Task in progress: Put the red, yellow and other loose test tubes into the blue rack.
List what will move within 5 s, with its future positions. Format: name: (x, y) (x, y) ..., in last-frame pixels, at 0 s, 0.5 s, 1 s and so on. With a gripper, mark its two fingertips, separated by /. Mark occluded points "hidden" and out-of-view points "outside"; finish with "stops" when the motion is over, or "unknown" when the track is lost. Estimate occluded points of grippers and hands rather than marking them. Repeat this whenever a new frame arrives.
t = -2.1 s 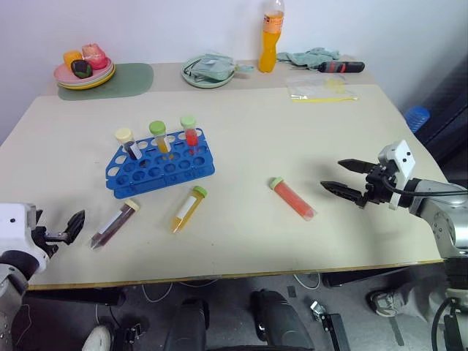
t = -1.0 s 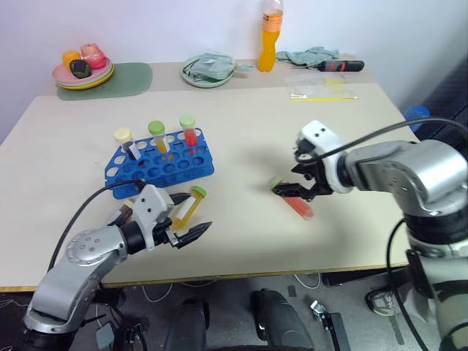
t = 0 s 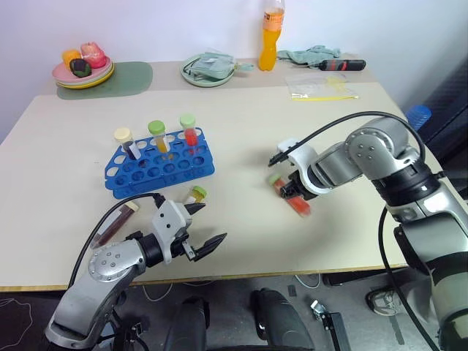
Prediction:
red test tube with light green cap: (290, 195) (208, 144) (186, 135) (191, 139) (193, 141) (195, 146) (197, 153) (194, 153) (197, 153) (200, 152) (204, 151)
yellow test tube with green cap: (189, 209) (189, 209) (189, 209) (189, 209) (189, 209) (189, 209) (188, 209) (183, 205) (174, 180) (165, 156) (170, 143)
left gripper: (205, 204)/(227, 233) (155, 189)/(184, 206) (138, 182)/(170, 195) (142, 182)/(174, 196) (143, 180)/(175, 194) (145, 182)/(177, 194) (157, 186)/(190, 193) (178, 195)/(197, 203) (168, 173)/(185, 181) (159, 146)/(175, 153) (162, 135)/(178, 137)
right gripper: (292, 183)/(281, 193) (213, 135)/(198, 144) (191, 126)/(175, 132) (196, 130)/(181, 135) (198, 131)/(184, 137) (200, 133)/(184, 142) (209, 130)/(189, 155) (232, 164)/(227, 201) (231, 173)/(227, 211) (232, 176)/(226, 212) (232, 174)/(222, 207)

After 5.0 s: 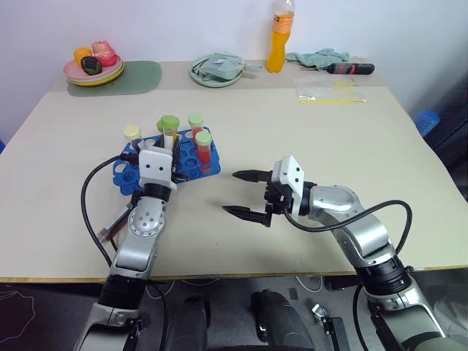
yellow test tube with green cap: (170, 143) (173, 144) (173, 150) (171, 159) stops
dark brown test tube with cream cap: (120, 220) (120, 220) (120, 220) (119, 221) (117, 223) (115, 224) (115, 224) (110, 216) (104, 163) (127, 150) (135, 154)
left gripper: (162, 135)/(178, 137) (165, 137)/(181, 138) (165, 142)/(180, 143) (141, 137)/(179, 142) (95, 150)/(134, 157) (98, 199)/(122, 215) (107, 212)/(124, 222) (105, 209)/(122, 218) (96, 155)/(116, 162) (117, 144)/(137, 145) (124, 147)/(146, 148)
right gripper: (232, 174)/(222, 207) (235, 175)/(224, 205) (233, 173)/(222, 205) (232, 174)/(221, 206) (230, 177)/(219, 210) (226, 177)/(216, 211) (227, 177)/(216, 210) (227, 178)/(217, 211) (225, 178)/(216, 212) stops

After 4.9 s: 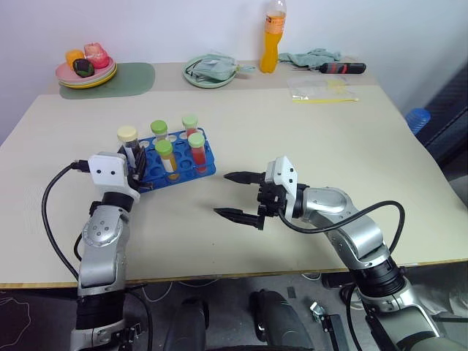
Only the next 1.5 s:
dark brown test tube with cream cap: (133, 152) (134, 157) (133, 161) (132, 165)
left gripper: (123, 146)/(143, 147) (115, 149)/(143, 151) (104, 152)/(139, 153) (78, 154)/(120, 156)
right gripper: (224, 176)/(214, 210) (228, 174)/(218, 207) (233, 172)/(223, 204) (249, 167)/(240, 197)

